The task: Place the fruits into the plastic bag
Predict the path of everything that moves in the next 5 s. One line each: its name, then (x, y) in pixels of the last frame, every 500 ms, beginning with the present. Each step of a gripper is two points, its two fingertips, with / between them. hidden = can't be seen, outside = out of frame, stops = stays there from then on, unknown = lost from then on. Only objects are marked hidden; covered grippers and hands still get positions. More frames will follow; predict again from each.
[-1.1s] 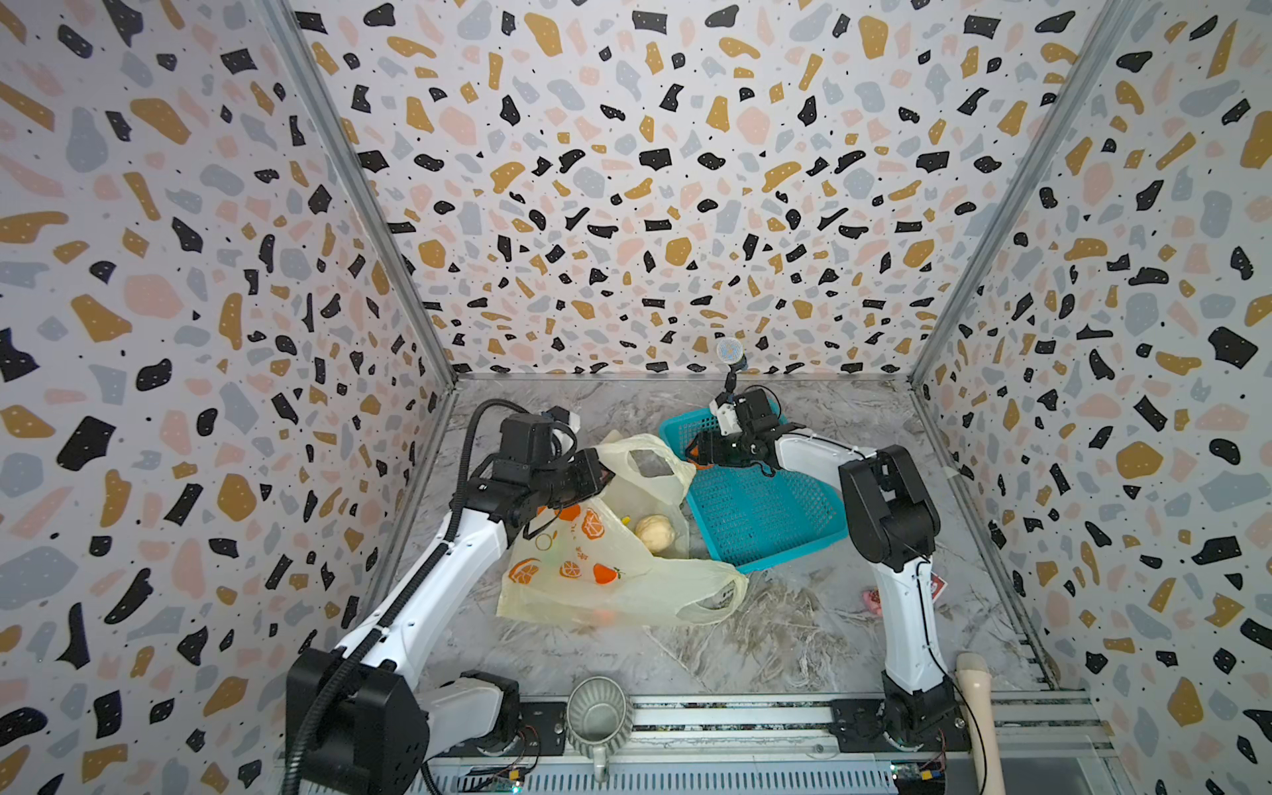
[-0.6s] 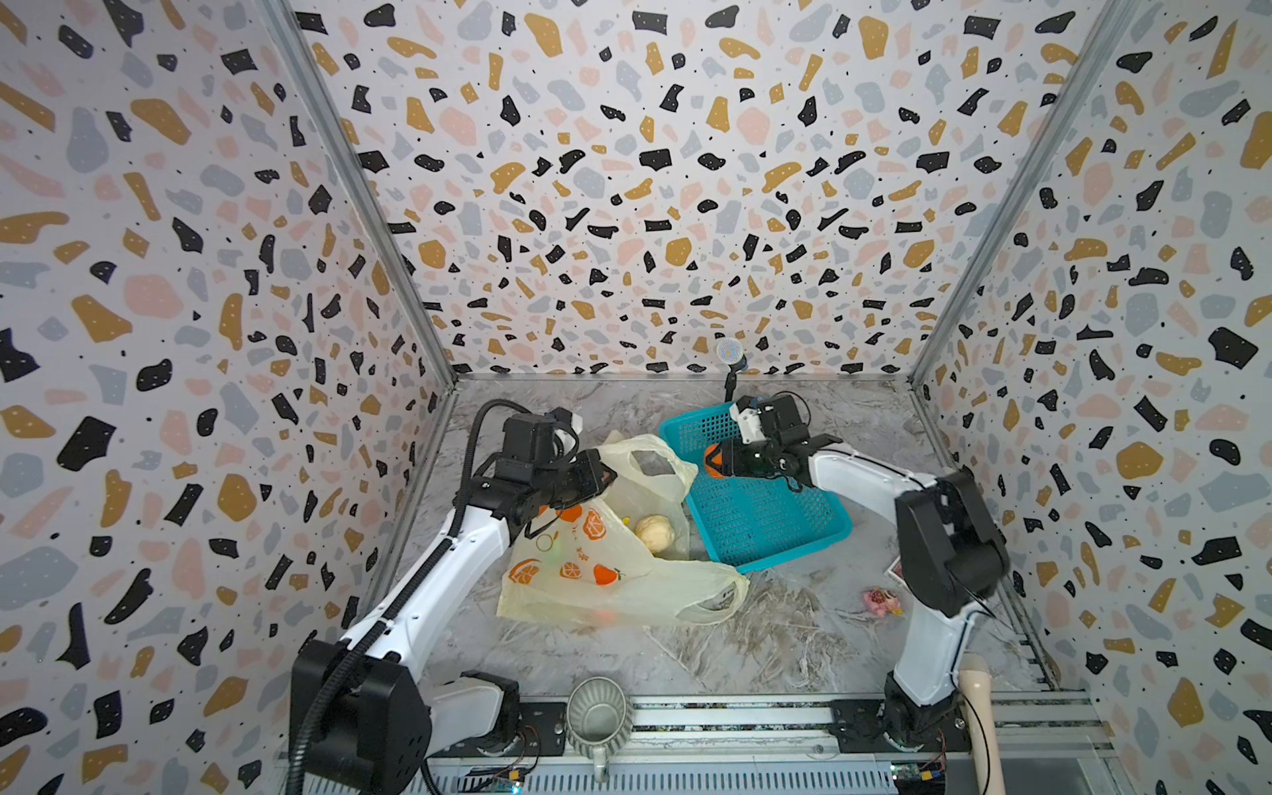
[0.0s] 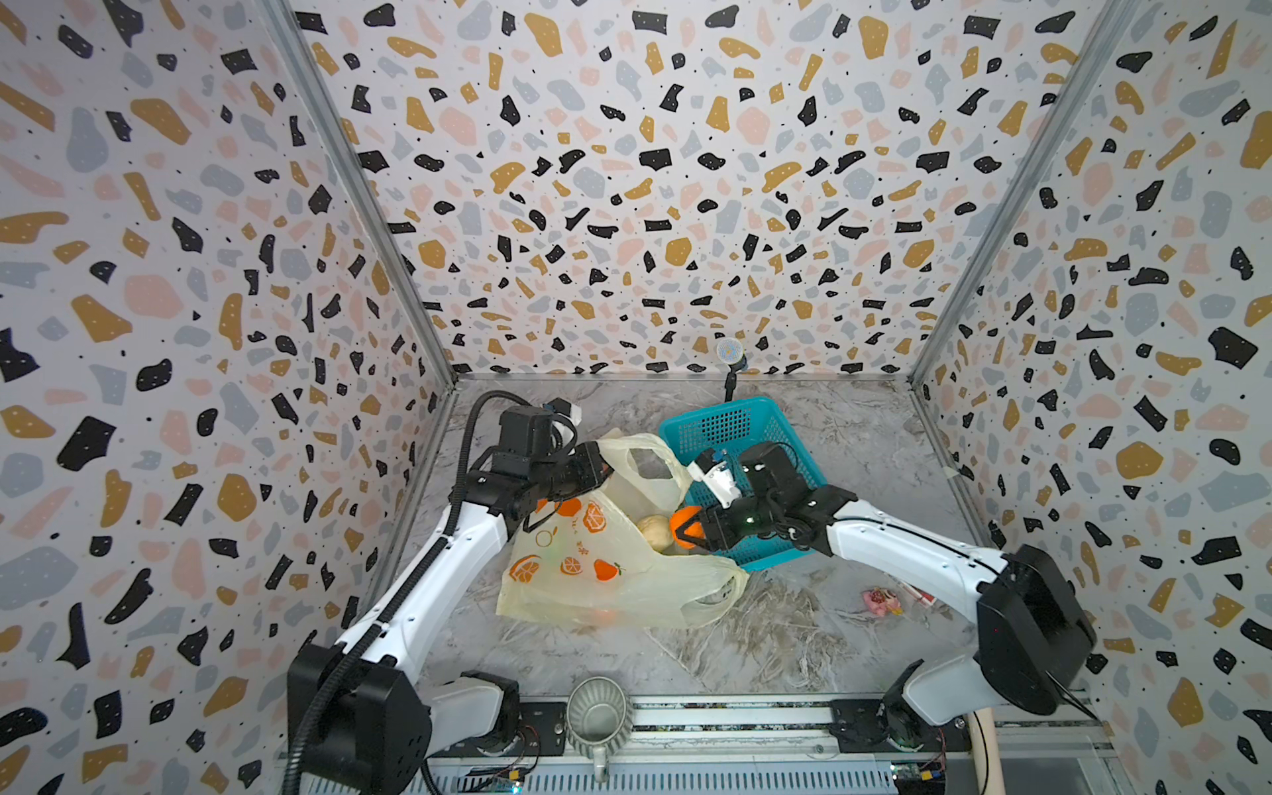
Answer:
orange fruit: (686, 525) hidden hidden (624, 505) (624, 505) (624, 503) hidden hidden hidden (623, 464) (620, 459)
plastic bag with orange print: (612, 549) (606, 547) (610, 549) (608, 551) (608, 551) (604, 543) (612, 545) (617, 503) (625, 472) (638, 491) (648, 482)
robot's left gripper: (614, 466)/(616, 465) (600, 458)/(601, 457) (606, 467)/(608, 466) (607, 468)/(609, 467) (607, 469)/(609, 468) (608, 469)/(609, 468) (605, 468)/(606, 467) (553, 433)/(555, 432) (590, 409)/(591, 408) (593, 468)/(594, 467) (554, 433)/(595, 412)
robot's right gripper: (678, 533)/(694, 522) (588, 558)/(611, 531) (676, 515)/(702, 488) (724, 585)/(753, 562) (723, 601)/(738, 590) (716, 565)/(716, 564) (596, 468)/(596, 467) (565, 420)/(566, 419) (647, 357)/(648, 356) (690, 454)/(691, 454) (760, 442)/(780, 443)

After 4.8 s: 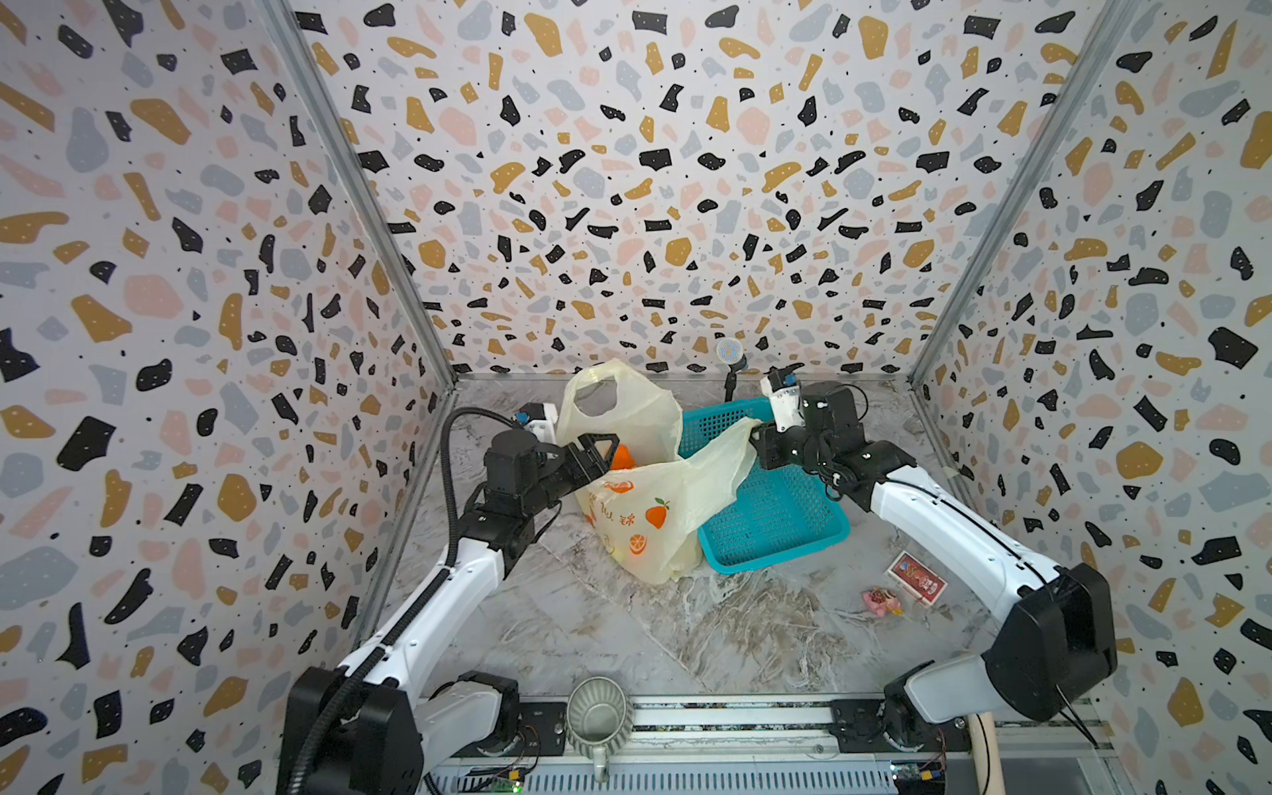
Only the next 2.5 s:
robot's left gripper: (588, 454)/(616, 438) (459, 444)/(507, 405) (424, 521)/(468, 481) (440, 519)/(487, 487) (464, 509)/(515, 488) (492, 503)/(544, 495)
robot's right gripper: (746, 434)/(752, 432) (774, 467)/(801, 472) (850, 465)/(899, 484) (867, 481)/(920, 502) (848, 472)/(900, 480) (842, 472)/(894, 477)

